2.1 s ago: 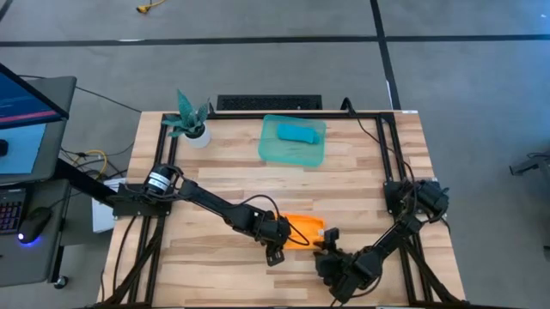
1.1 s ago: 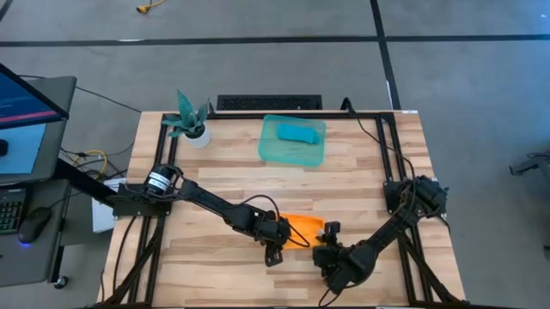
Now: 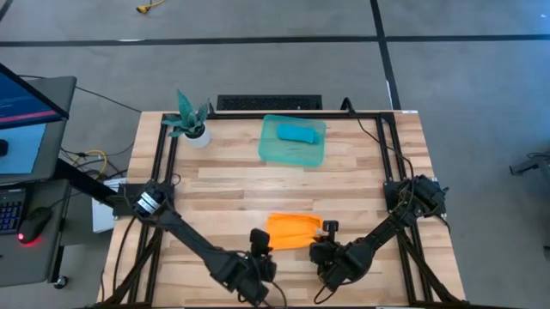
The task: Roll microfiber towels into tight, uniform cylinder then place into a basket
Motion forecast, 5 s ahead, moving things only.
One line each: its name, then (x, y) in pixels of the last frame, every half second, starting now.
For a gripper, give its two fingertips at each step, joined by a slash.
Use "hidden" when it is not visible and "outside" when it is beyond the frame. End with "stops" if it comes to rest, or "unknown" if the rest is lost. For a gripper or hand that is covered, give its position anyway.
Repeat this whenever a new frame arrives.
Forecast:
orange microfiber towel: (296, 231) (296, 230) (296, 230) (294, 234) (293, 237) (291, 241) (291, 254) (291, 247) (289, 243) stops
robot's left gripper: (273, 248)/(271, 254) (278, 256)/(277, 262) (274, 240)/(273, 246) (272, 230)/(273, 236) (271, 233)/(271, 235) (264, 253)/(264, 253) (262, 261)/(263, 262) (265, 236)/(265, 237) stops
robot's right gripper: (314, 241)/(314, 240) (314, 241)/(314, 240) (314, 241)/(314, 240) (314, 242)/(315, 240) (315, 242)/(315, 241) (315, 263)/(315, 261) (316, 279)/(316, 278) (311, 273)/(311, 272) (317, 271)/(317, 265) (302, 265)/(301, 260) (301, 243)/(302, 239)

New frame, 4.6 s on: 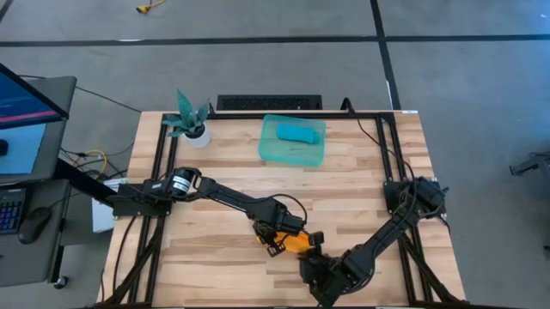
robot's left gripper: (263, 236)/(263, 237) (262, 236)/(263, 237) (262, 235)/(263, 237) (262, 234)/(263, 238) (263, 233)/(264, 239) (262, 237)/(262, 245) (272, 242)/(271, 250) (276, 234)/(275, 241) (271, 240)/(272, 247) (269, 246)/(271, 253) (274, 250)/(276, 257)
robot's right gripper: (298, 258)/(298, 253) (304, 243)/(304, 239) (305, 245)/(305, 241) (305, 247)/(306, 243) (306, 247)/(306, 243) (306, 248)/(307, 244) (307, 249)/(307, 245) (307, 249)/(307, 245) (307, 249)/(308, 245) (308, 249)/(310, 240) (315, 248)/(316, 239)

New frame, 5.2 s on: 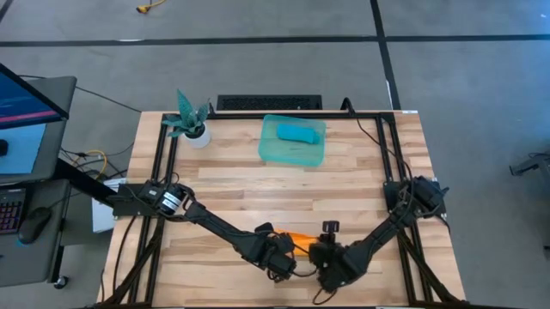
robot's left gripper: (275, 251)/(277, 258) (276, 251)/(279, 258) (277, 251)/(279, 257) (277, 251)/(279, 257) (277, 250)/(279, 257) (277, 250)/(279, 257) (273, 247)/(275, 255) (271, 252)/(270, 258) (273, 241)/(273, 248) (269, 242)/(269, 246) (265, 261)/(265, 262)
robot's right gripper: (318, 246)/(319, 239) (324, 252)/(324, 247) (316, 259)/(316, 253) (316, 260)/(316, 246) (316, 254)/(316, 239) (315, 249)/(315, 246) (315, 248)/(315, 245) (314, 248)/(314, 245) (314, 248)/(314, 246) (314, 248)/(314, 246) (313, 260)/(313, 258)

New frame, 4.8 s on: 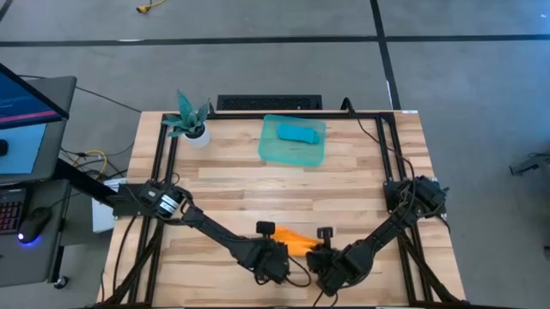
orange microfiber towel: (294, 242) (291, 249) (289, 255) (288, 255) (287, 253) (286, 252) stops
robot's left gripper: (267, 249)/(267, 250) (262, 262)/(262, 263) (265, 249)/(266, 249) (265, 249)/(265, 249) (263, 247)/(263, 248) (263, 248)/(263, 248) (263, 249)/(263, 249) (262, 249)/(263, 251) (259, 240)/(261, 248) (268, 252)/(269, 260) (266, 253)/(267, 255)
robot's right gripper: (313, 254)/(313, 252) (313, 268)/(312, 266) (313, 269)/(313, 267) (314, 270)/(313, 264) (326, 262)/(326, 255) (307, 267)/(306, 260) (306, 250)/(306, 244) (306, 252)/(306, 246) stops

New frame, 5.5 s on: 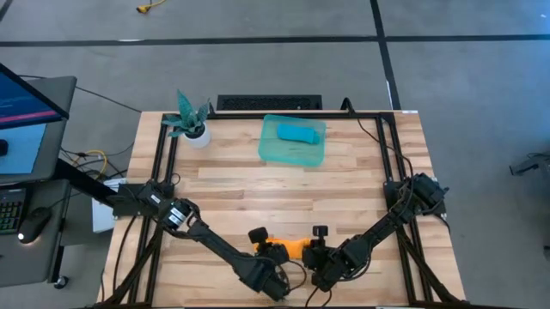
robot's right gripper: (307, 255)/(307, 248) (307, 254)/(307, 247) (316, 245)/(316, 236) (313, 230)/(315, 223) (323, 232)/(324, 224) (350, 209)/(354, 201) (346, 209)/(349, 203) (327, 214)/(330, 206) (310, 230)/(313, 217) (300, 240)/(300, 228) (298, 250)/(297, 239)

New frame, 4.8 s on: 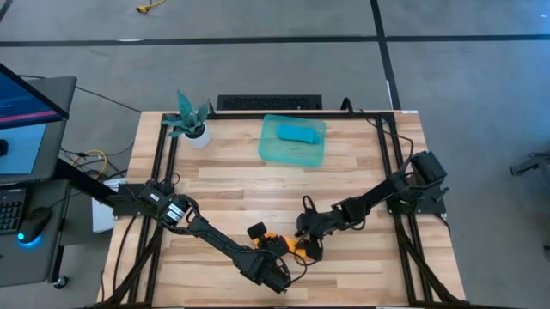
robot's left gripper: (272, 244)/(272, 244) (272, 243)/(273, 243) (271, 245)/(271, 245) (271, 247)/(272, 247) (272, 247)/(272, 247) (272, 247)/(272, 247) (272, 247)/(272, 247) (266, 243)/(266, 243) (246, 236)/(246, 236) (245, 228)/(245, 228) (274, 252)/(274, 252)

